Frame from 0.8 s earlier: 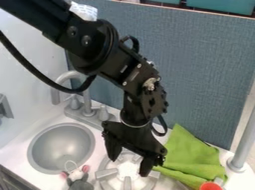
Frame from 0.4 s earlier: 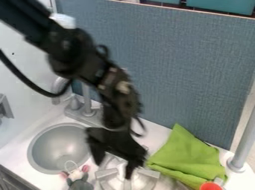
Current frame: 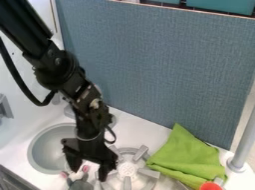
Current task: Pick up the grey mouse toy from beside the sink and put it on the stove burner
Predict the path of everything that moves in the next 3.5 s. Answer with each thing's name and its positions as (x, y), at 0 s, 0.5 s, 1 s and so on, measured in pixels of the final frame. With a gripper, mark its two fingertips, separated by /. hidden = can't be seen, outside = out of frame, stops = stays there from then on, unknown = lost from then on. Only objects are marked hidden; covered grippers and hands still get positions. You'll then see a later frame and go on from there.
grey plush mouse toy: (78, 183) (78, 183) (78, 183) (79, 184) (86, 161) (112, 161) (119, 164) (120, 167)
black robot gripper: (75, 172)/(102, 181) (57, 179)/(82, 187) (62, 187)/(85, 189) (71, 189)/(87, 189) (77, 167)/(91, 171) (102, 166)/(116, 170) (109, 168)/(124, 173) (110, 171)/(126, 177)

